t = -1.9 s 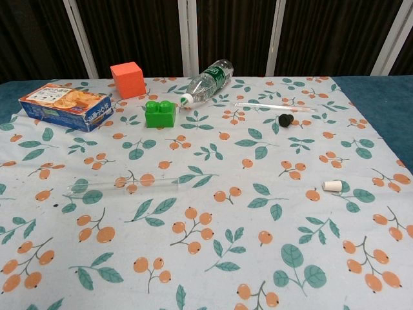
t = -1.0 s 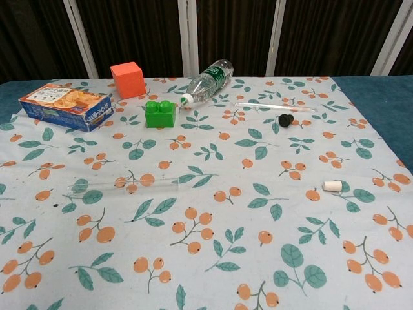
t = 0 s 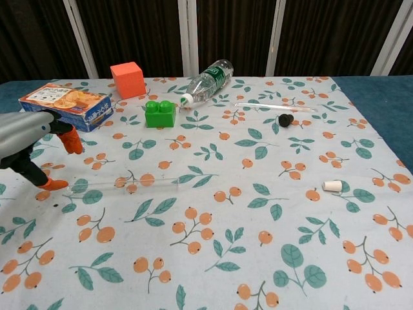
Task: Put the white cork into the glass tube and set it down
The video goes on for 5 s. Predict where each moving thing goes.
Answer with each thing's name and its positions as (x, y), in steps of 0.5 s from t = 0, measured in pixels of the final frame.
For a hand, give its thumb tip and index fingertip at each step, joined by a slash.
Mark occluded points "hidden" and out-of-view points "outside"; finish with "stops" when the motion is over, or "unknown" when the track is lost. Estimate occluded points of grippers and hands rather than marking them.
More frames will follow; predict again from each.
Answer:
glass test tube: (123, 187) (123, 187) (123, 187) (123, 187) (124, 182) (129, 170) (128, 145) (109, 111) (99, 82) (100, 71) (105, 71)
left robot hand: (67, 184)/(79, 152) (92, 191)/(100, 165) (108, 194)/(115, 174) (113, 196)/(119, 180) (116, 194)/(119, 181) (120, 182)/(124, 169) (115, 155)/(121, 142) (98, 125)/(105, 110) (86, 96)/(93, 81) (86, 86)/(93, 71) (91, 86)/(98, 72)
right robot hand: outside outside outside outside outside outside outside outside (372, 200)/(356, 168) (356, 195)/(344, 167) (339, 192)/(333, 171)

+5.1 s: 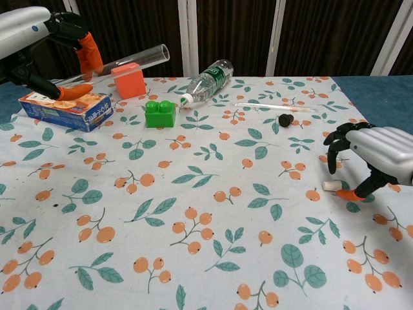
glass test tube: (106, 72) (108, 74) (109, 75) (135, 80) (172, 87) (180, 94) (187, 99) (187, 98) (197, 100) (205, 103) (206, 104)
white cork: (332, 186) (332, 186) (330, 182) (330, 140) (333, 80) (313, 57) (286, 57) (277, 56) (268, 59) (263, 63) (262, 67)
left robot hand: (92, 87)/(99, 72) (94, 87)/(101, 73) (95, 89)/(102, 75) (122, 96)/(128, 82) (161, 104)/(164, 90) (168, 109)/(170, 97) (175, 114)/(177, 101) (177, 113)/(178, 102) (188, 115)/(189, 103) (195, 118)/(196, 106) (197, 118)/(197, 107)
right robot hand: (336, 192)/(332, 173) (332, 193)/(330, 178) (332, 188)/(329, 176) (332, 147)/(329, 134) (336, 87)/(330, 73) (316, 65)/(310, 50) (290, 64)/(284, 50) (281, 63)/(276, 49) (272, 66)/(266, 53) (267, 70)/(261, 57) (266, 74)/(260, 61)

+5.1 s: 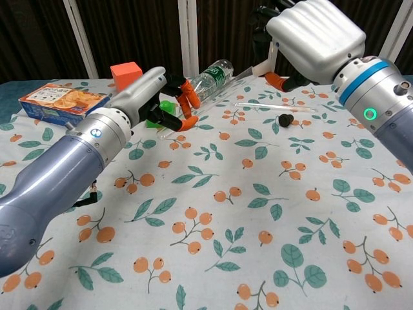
glass test tube: (206, 104) (208, 107) (212, 109) (212, 107) (209, 104) (201, 106) (189, 125) (175, 151) (165, 166) stops
white cork: (262, 68) (259, 73) (266, 79) (264, 73) (262, 73) (256, 79) (245, 112) (231, 152) (219, 169) (218, 163) (218, 163)
left robot hand: (197, 118)/(197, 107) (200, 120)/(201, 109) (204, 122)/(205, 111) (205, 120)/(205, 109) (201, 116)/(201, 105) (193, 118)/(194, 107) (180, 135)/(182, 123) (167, 158)/(170, 146) (156, 172)/(161, 162) (147, 181)/(164, 127) (75, 145)/(91, 77)
right robot hand: (266, 75)/(260, 61) (264, 79)/(257, 66) (270, 85)/(262, 69) (271, 79)/(251, 46) (279, 78)/(249, 21) (292, 78)/(263, 21) (306, 73)/(278, 17) (312, 70)/(285, 13) (315, 68)/(290, 10) (321, 74)/(297, 14) outside

